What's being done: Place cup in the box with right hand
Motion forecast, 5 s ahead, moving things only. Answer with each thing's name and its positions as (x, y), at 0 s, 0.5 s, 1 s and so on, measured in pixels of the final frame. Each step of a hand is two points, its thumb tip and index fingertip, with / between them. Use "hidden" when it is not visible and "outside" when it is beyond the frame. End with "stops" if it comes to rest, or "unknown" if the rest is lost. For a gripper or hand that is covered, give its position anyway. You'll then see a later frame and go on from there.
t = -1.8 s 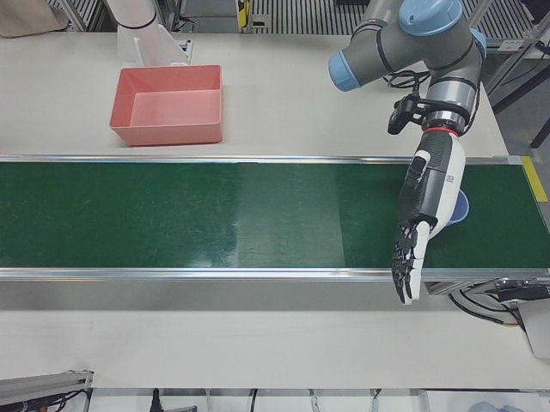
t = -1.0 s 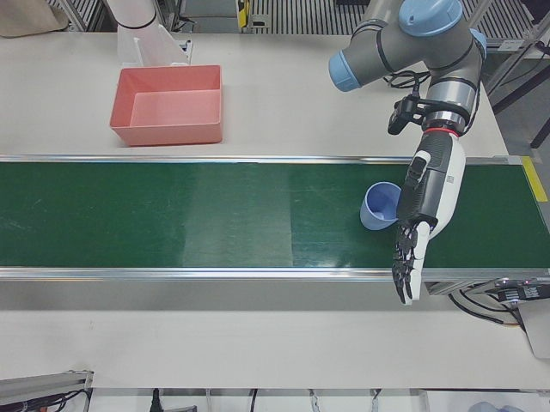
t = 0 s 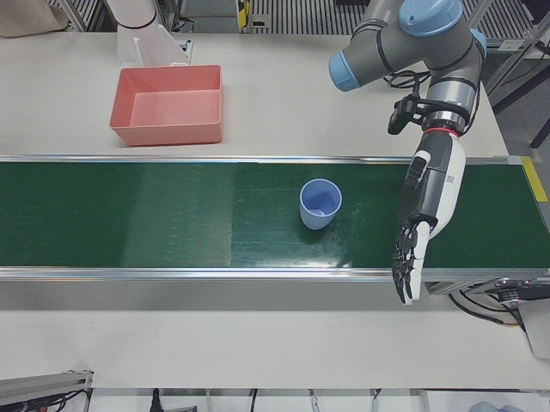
blue plastic cup: (320, 203) (287, 203) (253, 203) (220, 203) (187, 203) (154, 203) (121, 202) (89, 202) (59, 202) (29, 202) (5, 204)

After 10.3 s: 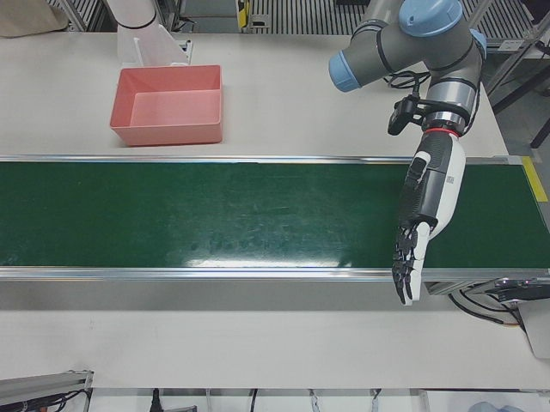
blue plastic cup: hidden hidden hidden (70, 41) (108, 66) (154, 96) (190, 114) (206, 112) stops
left robot hand: outside outside outside (84, 17)/(82, 58) (92, 44)/(85, 77) (101, 76)/(88, 100) (107, 95)/(90, 114) outside outside outside outside

